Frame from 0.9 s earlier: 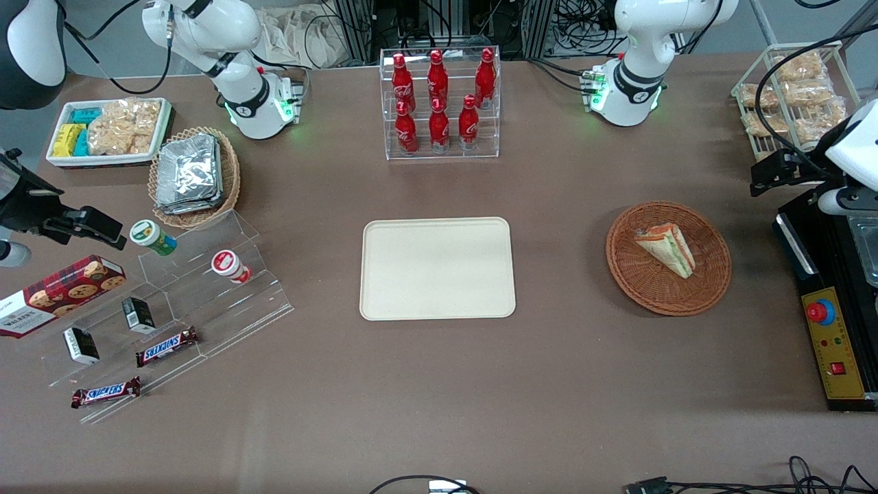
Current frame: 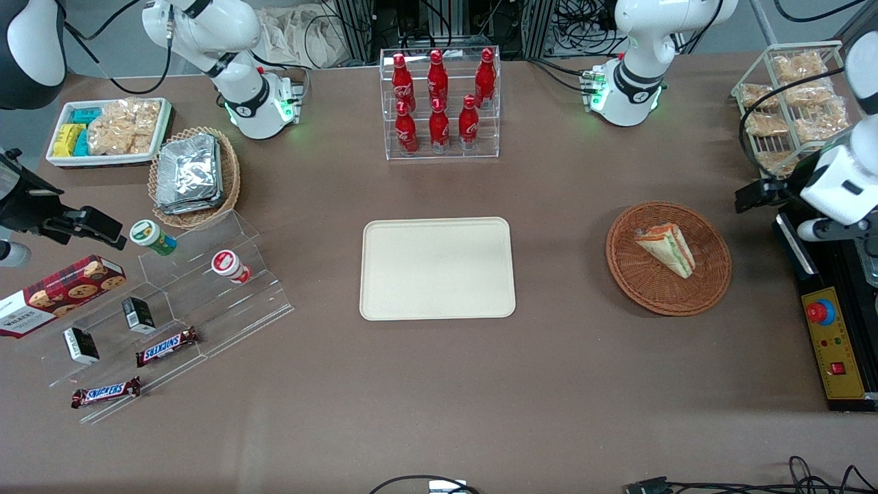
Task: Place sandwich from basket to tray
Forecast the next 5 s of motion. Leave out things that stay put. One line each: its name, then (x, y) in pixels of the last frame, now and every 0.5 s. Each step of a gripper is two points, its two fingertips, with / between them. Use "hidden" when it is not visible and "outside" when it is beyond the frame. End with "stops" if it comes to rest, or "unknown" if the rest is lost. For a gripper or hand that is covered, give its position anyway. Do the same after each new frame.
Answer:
wrapped triangular sandwich: (668, 248) (668, 248) (668, 248) (668, 248) (668, 248) (668, 248) (670, 252) (639, 254) (582, 255) (543, 256) (506, 258)
gripper: (739, 208)/(791, 203) (700, 223)/(740, 209) (687, 233)/(718, 214) (675, 243)/(701, 221) (663, 248)/(687, 226) (657, 249)/(676, 231) (664, 250)/(673, 241) (639, 250)/(646, 246) (574, 241)/(582, 240) (528, 236)/(537, 236) (490, 244)/(498, 244)

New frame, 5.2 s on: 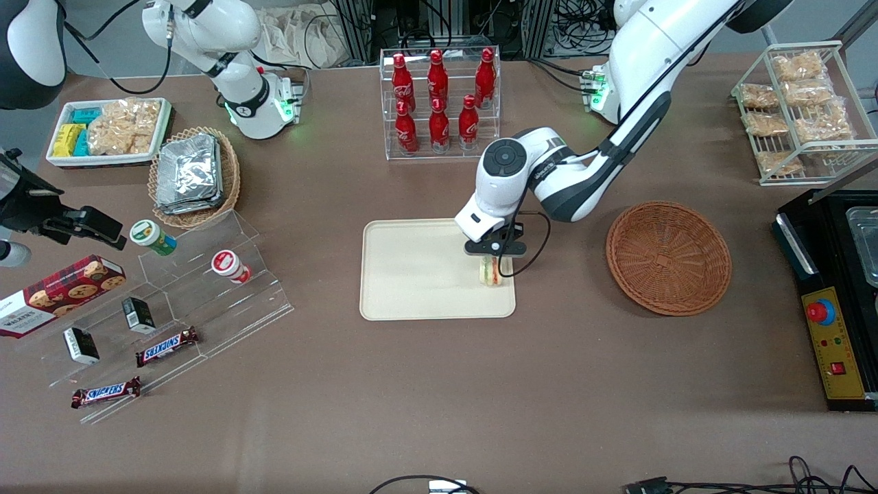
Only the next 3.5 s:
gripper: (486, 244)/(494, 244) (482, 240)/(490, 241) (475, 238)/(494, 240) (471, 251)/(508, 250) (517, 294)/(556, 281) (578, 315)/(618, 295) (619, 301)/(664, 285) (702, 248)/(754, 239)

